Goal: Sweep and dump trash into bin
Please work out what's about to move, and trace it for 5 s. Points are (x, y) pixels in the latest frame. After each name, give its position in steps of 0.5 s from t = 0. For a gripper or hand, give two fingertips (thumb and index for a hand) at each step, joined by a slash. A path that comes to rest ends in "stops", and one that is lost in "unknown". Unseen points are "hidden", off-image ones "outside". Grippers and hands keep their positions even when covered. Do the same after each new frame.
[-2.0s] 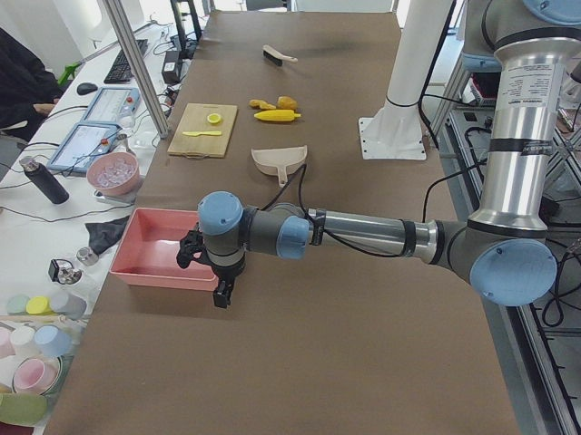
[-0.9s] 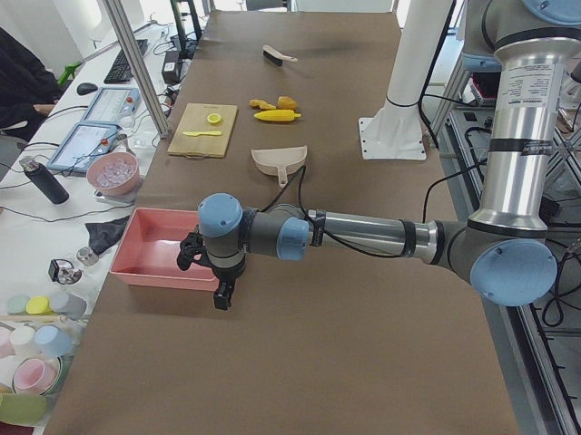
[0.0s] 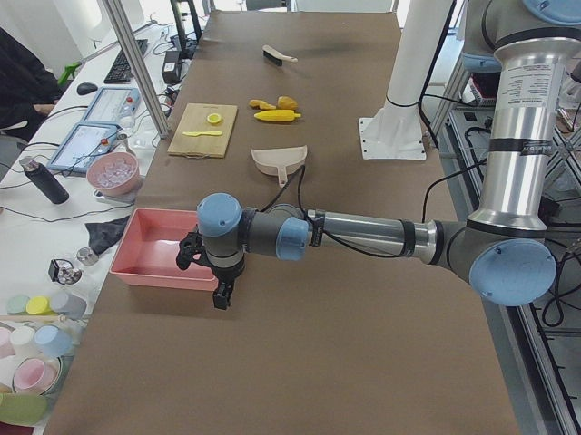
person's hand: (50, 106)/(55, 110) (50, 105)/(56, 109) (52, 101)/(58, 105) (53, 97)/(59, 100) (58, 94)/(65, 96) (73, 93)/(80, 92) (88, 92)/(96, 89) stops
robot's left gripper: (227, 303)/(237, 272) (227, 303)/(238, 272) (222, 295)/(234, 265) (204, 247)/(223, 223) (200, 208)/(222, 189) (204, 183)/(229, 170) (218, 160)/(241, 155) (239, 154)/(261, 149) (259, 154)/(282, 150) (261, 160)/(284, 157) (261, 167)/(283, 166)

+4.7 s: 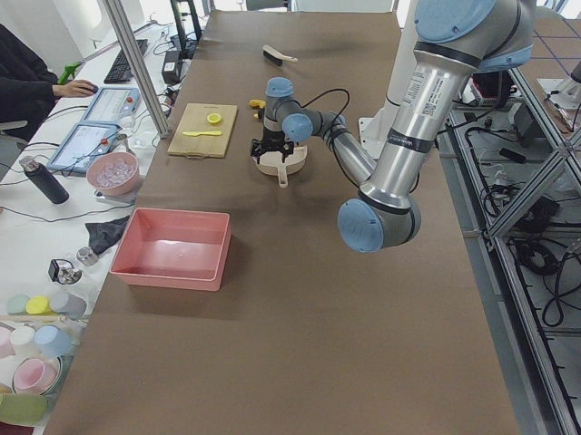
beige dustpan: (279, 162) (279, 162) (279, 162) (279, 162) (277, 157) (276, 153) stops
person's hand: (88, 92)/(97, 89) (88, 92)/(97, 89) (88, 92)/(97, 89) (86, 93)/(95, 90) (71, 99)/(80, 98) (56, 105)/(64, 106) (45, 109)/(53, 111) stops
robot's left gripper: (259, 163)/(282, 161) (264, 171)/(287, 170) (268, 177)/(290, 176) (274, 181)/(285, 180) (275, 170)/(284, 170) (276, 166)/(284, 166) (275, 166)/(283, 166) stops
robot's right gripper: (286, 11)/(288, 3) (286, 11)/(288, 3) (286, 11)/(288, 3) (286, 10)/(287, 3) (287, 10)/(288, 3) (283, 6)/outside (282, 6)/(284, 1) (276, 22)/(282, 16) (276, 41)/(282, 34) (276, 51)/(286, 43) (279, 58)/(289, 51)

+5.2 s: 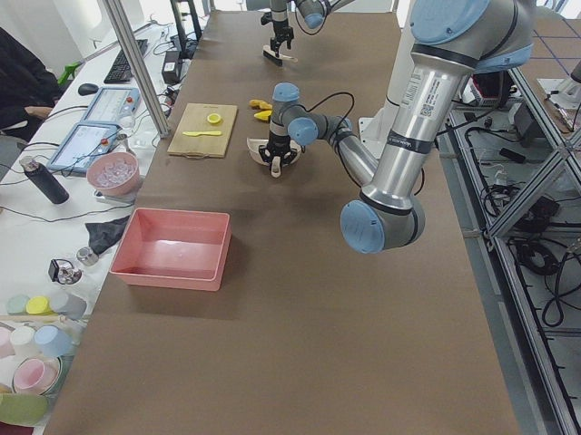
beige dustpan: (274, 153) (274, 153) (273, 153) (272, 153) (271, 152) (270, 145) (268, 137) (270, 132) stops
hand brush with black bristles: (277, 56) (277, 56) (276, 53) (275, 49) (274, 44) (274, 44) (273, 44) (274, 44) (274, 45) (275, 47) (278, 53)
robot's left gripper: (271, 169)/(279, 170) (271, 170)/(279, 171) (271, 171)/(279, 172) (269, 172)/(277, 173) (268, 169)/(276, 170) (267, 161)/(275, 162) (264, 150)/(273, 150) (267, 145)/(275, 146) stops
robot's right gripper: (278, 60)/(289, 52) (279, 63)/(289, 56) (282, 67)/(291, 61) (287, 67)/(290, 65) (287, 55)/(290, 53) (288, 51)/(291, 50) (288, 51)/(290, 49) (288, 50)/(290, 49) (290, 52)/(292, 51) (291, 53)/(293, 52) (297, 58)/(298, 57)

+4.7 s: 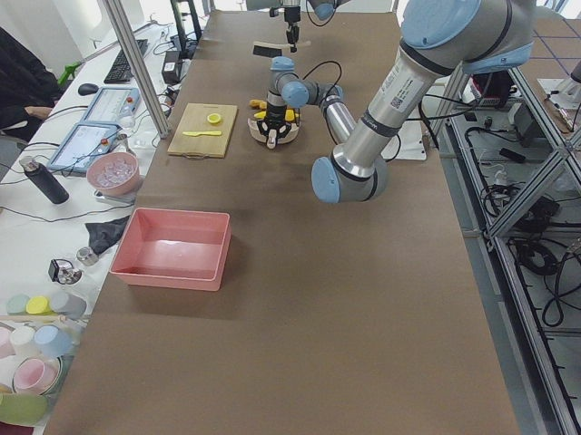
hand brush with black bristles: (276, 48) (280, 58) (285, 67) (289, 76) (292, 81) (291, 85) (289, 88) (287, 91) (286, 94) stops
person's hand: (45, 109)/(53, 111) (46, 93)/(57, 92) (47, 77)/(61, 72) (46, 60)/(62, 53) (35, 42)/(44, 34) (37, 65)/(44, 62) (44, 107)/(52, 110) stops
robot's right gripper: (293, 55)/(295, 54) (301, 61)/(302, 60) (311, 70)/(312, 68) (308, 77)/(308, 75) (311, 81)/(310, 78) (312, 84)/(311, 81) (308, 83)/(308, 80) (300, 86)/(300, 83) (303, 94)/(303, 91) stops

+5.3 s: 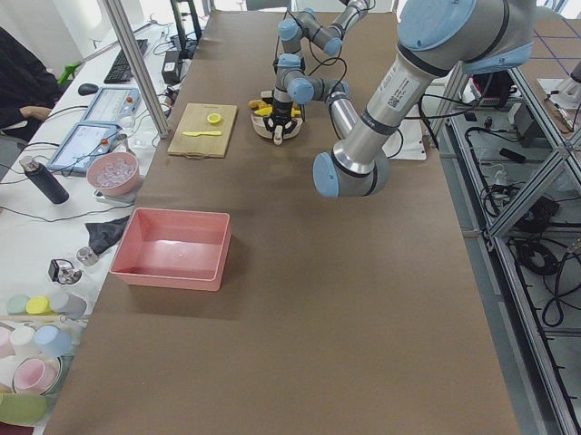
hand brush with black bristles: (284, 97) (285, 98) (285, 99) (284, 98) (270, 86) (258, 77) (264, 87) (269, 96) (272, 91) (275, 87) (281, 84)
robot's right gripper: (304, 96)/(304, 93) (304, 96)/(304, 92) (307, 99)/(306, 96) (306, 100)/(306, 97) (291, 83)/(291, 80) (276, 80)/(276, 77) (276, 88)/(275, 85) (291, 100)/(290, 97) (299, 97)/(298, 94) (299, 94)/(298, 91) (303, 87)/(303, 84)

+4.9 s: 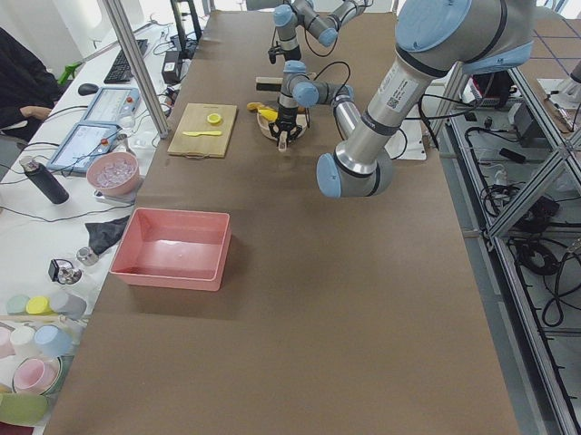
hand brush with black bristles: (278, 83) (290, 87) (303, 91) (314, 95) (310, 97) (307, 98) (306, 99) (304, 99) (299, 97) (294, 95) (283, 90)
orange-brown toy potato: (295, 105) hidden hidden hidden hidden (296, 108) (296, 110) (296, 113) (297, 115) stops
person's hand: (44, 109)/(51, 112) (44, 109)/(51, 112) (44, 109)/(51, 112) (44, 109)/(51, 112) (44, 109)/(51, 112) (44, 109)/(51, 112) (44, 109)/(51, 112) (44, 109)/(51, 112) (44, 109)/(51, 112) (43, 106)/(50, 109) (35, 79)/(43, 83)
robot's right gripper: (300, 87)/(300, 84) (314, 90)/(315, 87) (332, 98)/(333, 95) (333, 103)/(334, 100) (329, 104)/(330, 101) (328, 105)/(328, 102) (327, 106)/(327, 102) (325, 107)/(325, 104) (323, 112)/(323, 109) (316, 103)/(317, 100) (304, 90)/(304, 87)

